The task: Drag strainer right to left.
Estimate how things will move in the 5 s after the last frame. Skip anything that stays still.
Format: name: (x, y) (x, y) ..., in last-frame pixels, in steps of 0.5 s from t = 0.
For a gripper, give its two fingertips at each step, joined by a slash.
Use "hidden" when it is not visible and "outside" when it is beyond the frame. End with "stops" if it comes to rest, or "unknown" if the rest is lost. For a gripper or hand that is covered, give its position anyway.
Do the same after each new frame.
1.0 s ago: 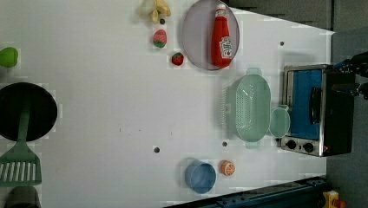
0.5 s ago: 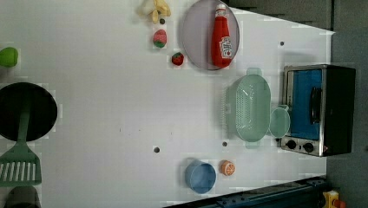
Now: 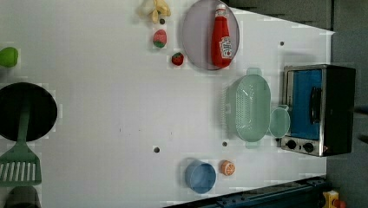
green oval strainer: (249, 108) (249, 108) (248, 108) (244, 108) (237, 108) (222, 108) (210, 111) (195, 112) (183, 107) (170, 108) (150, 110)
black robot gripper: (348, 110)/(358, 134) (261, 108)/(274, 129) (242, 98)/(249, 122) (232, 98)/(237, 123) (225, 96)/(228, 123) (208, 95)/(211, 123) (195, 99)/(198, 128) (173, 96)/(174, 124) (162, 92)/(165, 121) (147, 93)/(150, 122) (126, 94)/(126, 125)

